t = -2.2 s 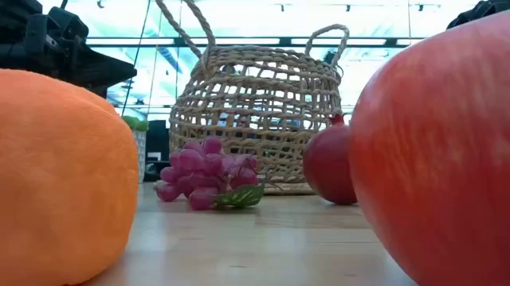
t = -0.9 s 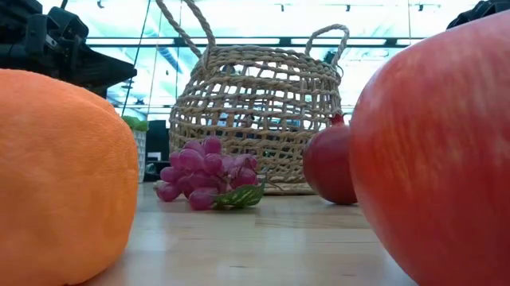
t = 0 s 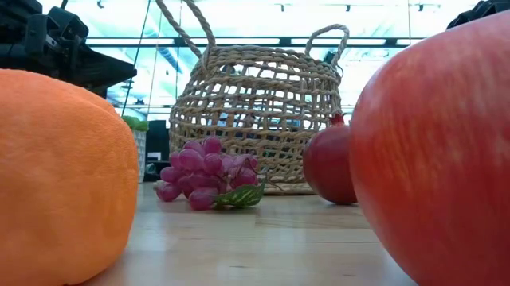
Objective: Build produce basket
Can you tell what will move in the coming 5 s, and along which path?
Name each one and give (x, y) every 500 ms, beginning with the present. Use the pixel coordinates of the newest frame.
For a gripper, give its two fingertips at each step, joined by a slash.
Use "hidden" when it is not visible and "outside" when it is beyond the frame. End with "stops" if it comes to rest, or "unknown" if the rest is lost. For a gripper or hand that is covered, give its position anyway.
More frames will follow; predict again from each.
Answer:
robot's left gripper: (133, 77)/(130, 73) (133, 77)/(130, 73) (133, 77)/(130, 73) (133, 77)/(130, 73) (133, 77)/(130, 73) (133, 77)/(130, 73) (133, 77)/(130, 73) (133, 48)/(129, 42) (142, 76)/(138, 70) (148, 56)/(144, 47) (155, 57)/(152, 49)
robot's right gripper: (401, 61)/(393, 73) (401, 61)/(393, 73) (401, 61)/(393, 73) (401, 61)/(393, 73) (401, 61)/(393, 73) (401, 61)/(393, 73) (401, 61)/(393, 73) (402, 47)/(393, 61) (402, 28)/(394, 45) (407, 49)/(409, 59) (448, 82)/(458, 84)

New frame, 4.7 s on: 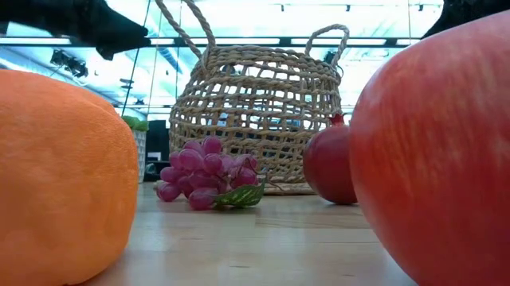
robot's left gripper: (150, 46)/(146, 37) (156, 69)/(155, 61) (155, 67)/(151, 60) (152, 64)/(146, 56) (146, 65)/(138, 57) (146, 66)/(138, 58) (143, 70)/(135, 62) stops
robot's right gripper: (415, 50)/(419, 59) (458, 94)/(471, 93) (458, 106)/(478, 101) (448, 120)/(477, 114) (442, 139)/(473, 134) (445, 150)/(478, 141) (440, 157)/(475, 149) (444, 162)/(475, 155) (448, 162)/(471, 155) (429, 145)/(449, 141) (406, 86)/(424, 85)

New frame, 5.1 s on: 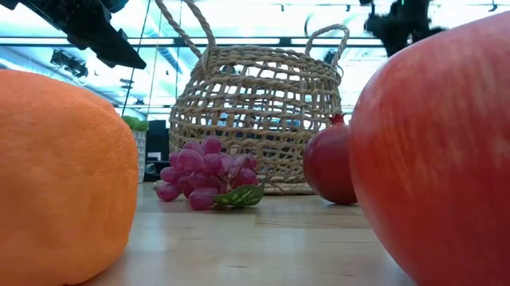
small dark red plum: hidden (363, 13) (304, 4) (272, 23) (263, 88) (255, 157) (242, 158) stops
robot's left gripper: (143, 72)/(136, 64) (143, 73)/(136, 65) (143, 74)/(138, 67) (142, 76)/(136, 69) (137, 82)/(131, 76) (137, 82)/(131, 76) (138, 82)/(132, 76) (143, 75)/(137, 68) (143, 67)/(137, 57) stops
robot's right gripper: (393, 68)/(411, 71) outside/(373, 6) outside outside/(278, 14) (263, 10)/(281, 26) outside/(312, 20) outside/(334, 7) (357, 38)/(351, 62) (341, 115)/(339, 121) (338, 116)/(334, 121) (340, 128)/(336, 133)

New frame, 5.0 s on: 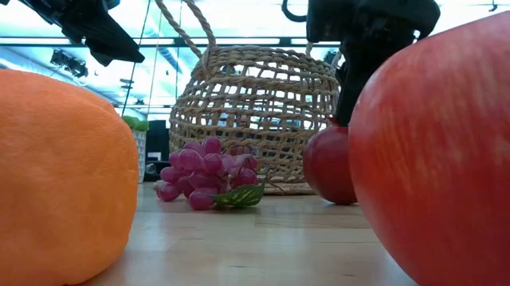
red pomegranate: (340, 163) (338, 163) (335, 158) (325, 119) (294, 31) (273, 28) (275, 71) (277, 115) (280, 145) (284, 154) (292, 153)
robot's right gripper: (340, 128)/(336, 133) (336, 130)/(333, 133) (336, 127)/(336, 127) (327, 85)/(326, 86) outside (273, 5)/(273, 5) (265, 69)/(265, 69) (270, 94)/(271, 94) (259, 75)/(263, 78) outside (246, 6)/(240, 23)

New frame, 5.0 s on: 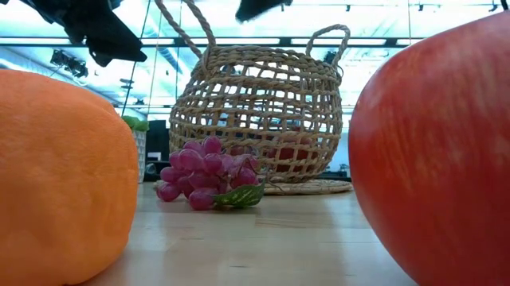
bunch of purple grapes: (210, 175) (210, 175) (210, 175) (210, 175) (210, 176) (210, 176) (211, 176) (217, 171) (239, 139) (253, 90) (267, 41)
robot's right gripper: (246, 6)/(240, 23) (270, 140)/(253, 133) (250, 145)/(240, 140) (246, 158)/(241, 156) (253, 161)/(248, 159) (254, 162)/(239, 155) (262, 184)/(251, 178) (261, 176)/(261, 176) (273, 60)/(273, 60) outside outside

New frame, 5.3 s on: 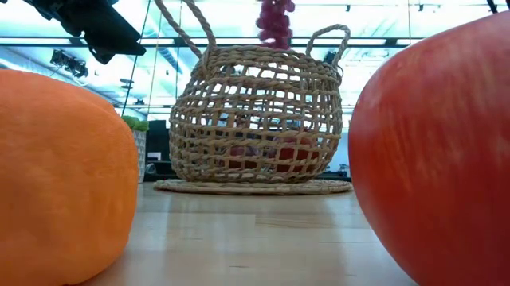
bunch of purple grapes: (275, 12) (272, 58) (240, 138) (233, 157) stops
robot's left gripper: (143, 58)/(137, 45) (143, 58)/(137, 45) (142, 59)/(136, 47) (143, 58)/(136, 47) (144, 56)/(138, 44) (155, 23)/(149, 3) outside outside outside (107, 48)/(88, 25) (96, 97)/(74, 77)
robot's right gripper: outside (275, 17)/(275, 17) (256, 49)/(257, 49) (255, 49)/(258, 51) (288, 4)/(290, 21) outside outside outside outside outside outside

